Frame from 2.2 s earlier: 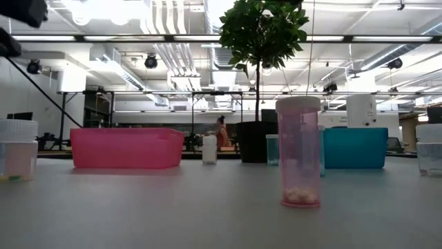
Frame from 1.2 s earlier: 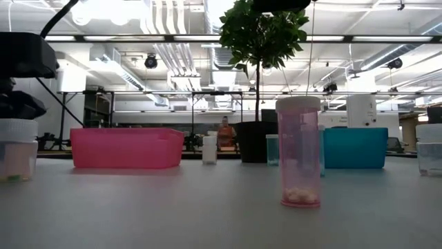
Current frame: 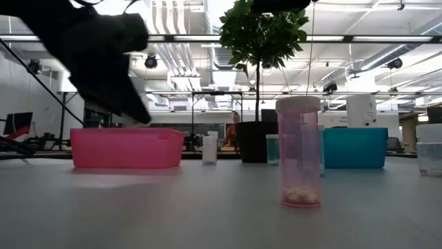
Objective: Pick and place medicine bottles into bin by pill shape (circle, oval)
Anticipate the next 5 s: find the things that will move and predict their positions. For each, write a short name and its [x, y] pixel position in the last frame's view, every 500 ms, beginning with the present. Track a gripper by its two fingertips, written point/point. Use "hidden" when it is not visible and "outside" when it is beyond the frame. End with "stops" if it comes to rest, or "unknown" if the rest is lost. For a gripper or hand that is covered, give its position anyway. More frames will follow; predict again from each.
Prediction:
clear bottle with white cap: [132, 102] [176, 120] [186, 144] [188, 151] [188, 151] [188, 151] [188, 151] [188, 151] [188, 151] [192, 139] [199, 119]
robot's left gripper: [148, 121]/[150, 118] [186, 139]/[190, 137] [193, 165]/[198, 164] [192, 165]/[201, 164] [188, 155]/[195, 152] [187, 119]/[190, 111] [179, 59]/[179, 53] [167, 31]/[169, 28] [168, 19]/[170, 16] stops
robot's right gripper: [255, 1]/[253, 9] [257, 6]/[255, 14] [258, 8]/[255, 15] [258, 10]/[256, 17] [264, 27]/[262, 35] [262, 47]/[262, 54] [207, 70]/[211, 74] [176, 97]/[188, 100] [182, 151]/[195, 146] [183, 137]/[192, 135] [187, 118]/[194, 117]

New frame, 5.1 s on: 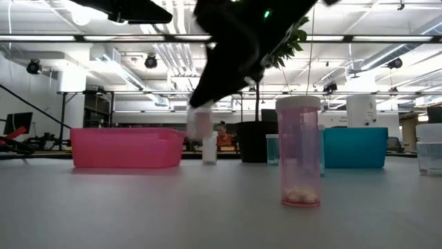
clear bottle with white cap: [200, 116] [278, 77] hidden hidden hidden hidden hidden hidden hidden hidden hidden
robot's left gripper: [169, 20]/[170, 18] [169, 20]/[170, 18] [169, 20]/[170, 18] [169, 19]/[171, 17] [169, 19]/[171, 17] [169, 19]/[171, 17] [169, 21]/[171, 18] [179, 40]/[184, 34] [196, 41]/[203, 32] [237, 49]/[247, 40] [262, 101]/[275, 100]
robot's right gripper: [196, 102]/[202, 102] [272, 72]/[277, 74] [322, 111]/[328, 112] [325, 138]/[332, 138] [324, 142]/[331, 142] [322, 134]/[332, 135] [316, 93]/[325, 96] [326, 65]/[329, 68] [329, 41]/[323, 46] [346, 16]/[337, 25] [347, 15]/[338, 23]

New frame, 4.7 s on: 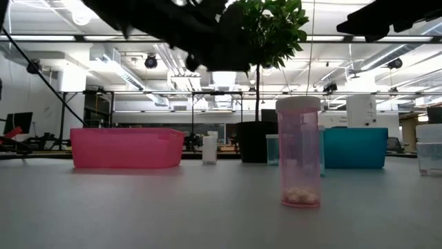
small teal pill bottle: [274, 150] [274, 150] [274, 150] [274, 150] [274, 150] [274, 150] [274, 150] [268, 137] [259, 116] [250, 94] hidden
robot's left gripper: [247, 69]/[258, 64] [268, 114]/[281, 114] [270, 126]/[283, 127] [268, 127]/[280, 128] [267, 126]/[280, 127] [265, 129]/[278, 131] [266, 131]/[279, 132] [269, 133]/[277, 134] [273, 127]/[279, 127] [245, 79]/[250, 78] [165, 102]/[172, 102]

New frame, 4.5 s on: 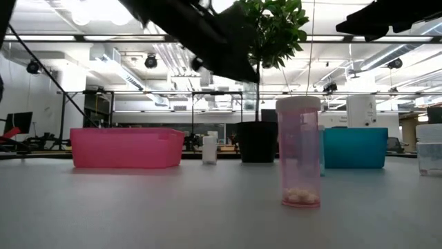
robot's left gripper: [245, 79]/[250, 78] [165, 102]/[172, 102] [153, 126]/[159, 128] [157, 132]/[164, 133] [156, 132]/[165, 133] [157, 120]/[168, 122] [160, 89]/[169, 89] [184, 49]/[184, 48] [188, 43]/[188, 45] [182, 43]/[182, 45] [182, 41]/[182, 43]
robot's right gripper: [347, 19]/[338, 26] [347, 19]/[338, 26] [347, 19]/[338, 26] [347, 19]/[338, 26] [347, 19]/[338, 26] [347, 19]/[338, 26] [347, 19]/[338, 27] [337, 13]/[331, 29] outside/[310, 16] [320, 23]/[334, 41] [313, 80]/[328, 88]

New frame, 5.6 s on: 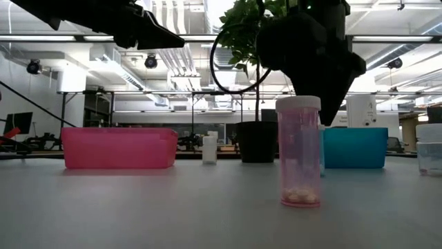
blue pill bottle: [316, 151] [316, 151] [315, 149] [270, 106] [210, 78] [179, 63] [162, 74] [153, 103] [152, 131] [154, 142] hidden
robot's left gripper: [182, 41]/[182, 43] [182, 42]/[182, 44] [181, 42]/[182, 44] [181, 43]/[181, 40] [167, 46]/[166, 43] [151, 41]/[151, 42] [141, 48]/[141, 48] [135, 50]/[137, 51] stops
robot's right gripper: [310, 125]/[323, 127] [305, 137]/[315, 138] [307, 135]/[314, 135] [275, 92]/[280, 94] [208, 67]/[213, 72] [179, 44]/[184, 50] [162, 60]/[167, 64] [157, 87]/[162, 90] [154, 123]/[159, 124] [154, 125]/[159, 126] [155, 128]/[160, 130]

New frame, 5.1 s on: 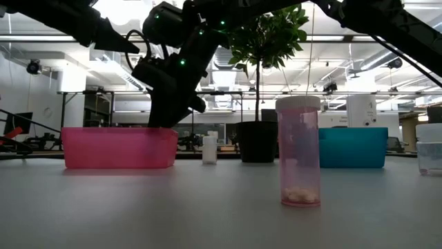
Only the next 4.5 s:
robot's left gripper: [136, 49]/[138, 50] [136, 49]/[138, 50] [136, 49]/[138, 50] [138, 47]/[139, 47] [145, 43]/[147, 43] [160, 42]/[164, 41] [177, 50]/[183, 49] [189, 63]/[197, 60] [212, 88]/[219, 86] [212, 121]/[217, 117]
robot's right gripper: [155, 129]/[160, 130] [153, 128]/[161, 130] [152, 117]/[161, 120] [170, 54]/[176, 59] [241, 9]/[245, 13] outside outside/[276, 4] [301, 16]/[298, 21] [323, 10]/[319, 14] [326, 10]/[322, 14]

